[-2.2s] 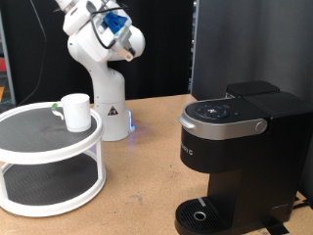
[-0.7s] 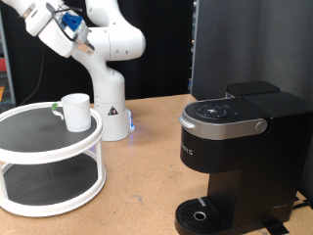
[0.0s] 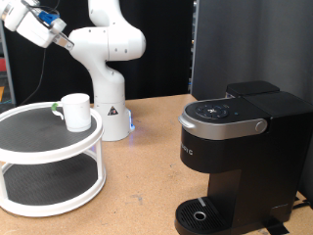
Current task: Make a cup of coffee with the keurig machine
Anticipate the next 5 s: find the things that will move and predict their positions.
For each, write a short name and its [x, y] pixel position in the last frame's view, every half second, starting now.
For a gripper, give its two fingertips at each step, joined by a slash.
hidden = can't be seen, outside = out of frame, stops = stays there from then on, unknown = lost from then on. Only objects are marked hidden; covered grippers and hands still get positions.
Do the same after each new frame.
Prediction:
gripper: [82, 51]/[82, 51] [70, 48]/[70, 48] [65, 50]/[65, 50] [62, 49]/[62, 49] [55, 54]/[55, 54] [50, 68]/[50, 68] [50, 86]/[50, 85] [47, 97]/[52, 91] [46, 111]/[57, 98] [56, 115]/[64, 102] [60, 111]/[66, 100]

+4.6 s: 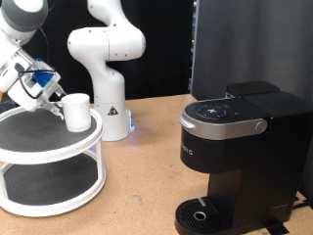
white mug: [75, 113] [76, 111] [78, 105] [80, 96] [89, 96] [112, 102] [129, 109] [133, 111] [137, 120] [141, 134] [145, 148]
gripper: [58, 114]/[65, 101] [60, 111]/[66, 100] [63, 107]/[64, 106] [64, 102]/[65, 101] [66, 88]/[67, 86] [80, 94]/[82, 93] [103, 99]/[104, 98] [117, 106]/[119, 105] [119, 106]/[120, 105] [127, 115]/[128, 113] [134, 129]/[135, 128]

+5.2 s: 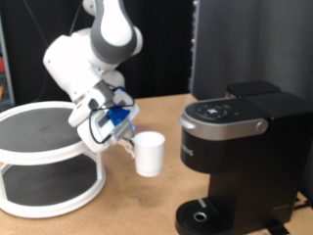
white mug: [147, 154] [146, 165] [149, 171] [156, 177] [170, 184] [185, 185] [193, 185] [194, 191] [195, 195] [197, 203] [197, 203]
gripper: [135, 135]/[136, 134] [133, 149]/[134, 147] [132, 159]/[133, 157] [137, 164]/[138, 162] [146, 170]/[147, 168] [160, 175]/[161, 173] [173, 175]/[174, 173] [178, 176]/[179, 174] [179, 182]/[180, 181] [180, 186]/[181, 184] [176, 187]/[182, 176]

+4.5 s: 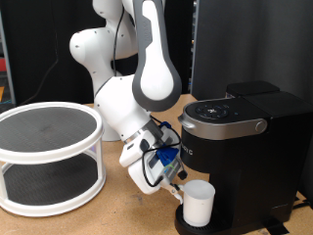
gripper: [180, 186]/[181, 184] [176, 187]/[182, 176] [158, 174]/[167, 155] [155, 166]/[163, 146] [158, 141]/[166, 121] [162, 112]/[170, 95] [161, 83]/[169, 66] [176, 69]/[189, 43] [186, 68]/[198, 39] [184, 83]/[193, 58] [178, 94]/[180, 72]

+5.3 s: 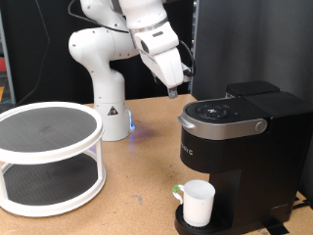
gripper: [174, 96]/[172, 78] [172, 96]/[161, 83] [179, 90]/[163, 80] [191, 80]/[175, 71] [211, 62]/[192, 57] [231, 55]/[209, 49] [240, 55]/[218, 48] [240, 76]/[219, 66] [239, 95]/[219, 85] [224, 108]/[219, 105] [219, 110]/[219, 109]

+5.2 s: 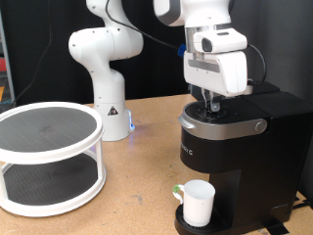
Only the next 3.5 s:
gripper: [217, 110]/[217, 109] [213, 110]/[212, 110] [212, 111]/[212, 111] [211, 111]/[211, 110] [211, 110]/[211, 110] [208, 109]/[208, 109] [211, 111]/[211, 111] [214, 111]/[213, 110]

